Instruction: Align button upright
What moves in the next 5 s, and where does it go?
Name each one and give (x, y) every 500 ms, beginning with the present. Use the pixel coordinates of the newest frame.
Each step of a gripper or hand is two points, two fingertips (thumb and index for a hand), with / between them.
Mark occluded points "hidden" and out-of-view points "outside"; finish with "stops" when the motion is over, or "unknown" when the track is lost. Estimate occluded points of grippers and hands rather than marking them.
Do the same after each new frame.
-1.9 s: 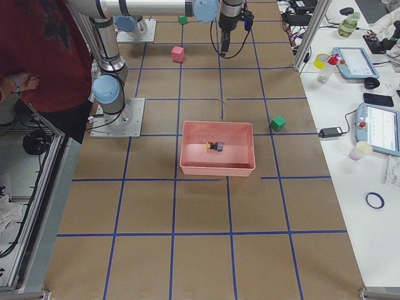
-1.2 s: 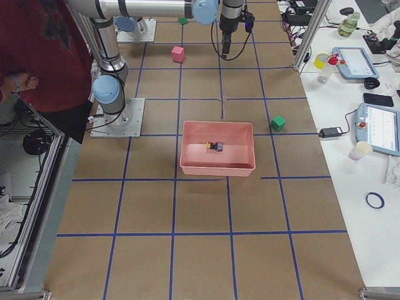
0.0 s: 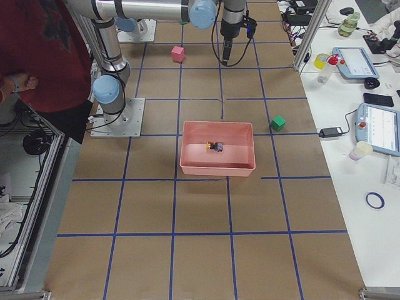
yellow-capped black push button: (214, 146) (214, 146) (214, 146) (214, 146) (214, 146) (214, 146) (215, 146) (217, 146) (220, 146) (227, 124) (234, 101)
robot's right gripper: (226, 53)/(224, 66) (230, 86)/(227, 100) (227, 113)/(225, 128) (222, 124)/(219, 139) (220, 133)/(217, 148) (219, 137)/(216, 152) (218, 140)/(215, 155) (217, 145)/(216, 153) (221, 144)/(220, 151) (227, 130)/(226, 137) (237, 104)/(236, 110)

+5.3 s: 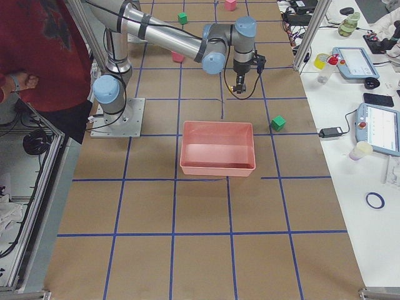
yellow-capped black push button: (238, 89) (240, 73) (240, 63) (238, 62) (235, 64) stops
robot's right gripper: (240, 87)/(239, 93) (244, 69)/(243, 74) (243, 60)/(242, 65) (240, 59)/(239, 64) (237, 58)/(236, 65) (240, 49)/(238, 60) (242, 55)/(239, 67) (231, 53)/(227, 66) (222, 48)/(219, 61) stops

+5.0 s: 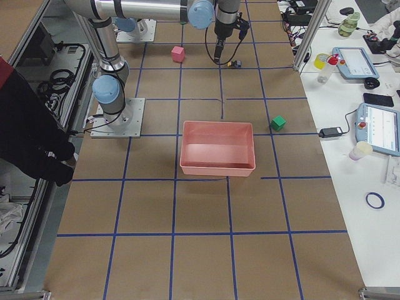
robot's left gripper: outside outside outside outside outside (211, 1)/(211, 8) (215, 22)/(214, 28) (218, 35)/(217, 42) (223, 43)/(221, 50) (228, 49)/(227, 56) (230, 53)/(231, 61)

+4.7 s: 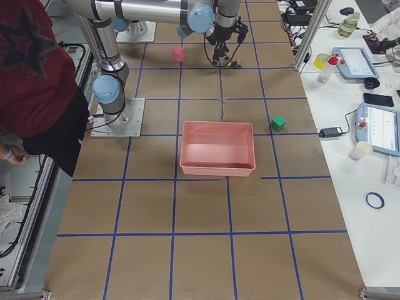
yellow-capped black push button: (234, 64) (234, 64) (234, 64) (234, 64) (235, 63) (238, 59) hidden hidden hidden hidden (221, 63)
hand on the right: outside outside outside outside (62, 97)/(57, 103) (62, 96)/(57, 103) (64, 97)/(59, 103) (65, 97)/(61, 103) (68, 98)/(65, 104) (71, 100)/(69, 106) (74, 101)/(72, 108)
robot's left gripper: (229, 51)/(229, 58) (230, 55)/(231, 62) (230, 58)/(230, 65) (230, 61)/(230, 66) (230, 61)/(230, 65) (233, 57)/(233, 61) (230, 51)/(231, 54) (219, 49)/(221, 53) (216, 54)/(221, 55) (217, 58)/(222, 59) (218, 57)/(222, 59)
robot's right gripper: (219, 51)/(215, 64) (219, 52)/(215, 65) (224, 52)/(220, 65) (222, 53)/(219, 66) (220, 55)/(217, 67) (217, 59)/(214, 70) (216, 65)/(212, 77) (215, 66)/(211, 77) (211, 65)/(208, 77) stops

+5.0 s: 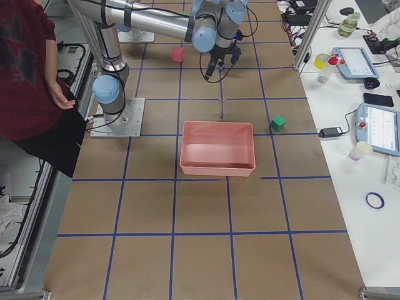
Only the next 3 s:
robot's left gripper: (218, 57)/(222, 59) (217, 55)/(223, 58) (218, 41)/(228, 45) (214, 16)/(222, 21) outside/(218, 0) outside outside

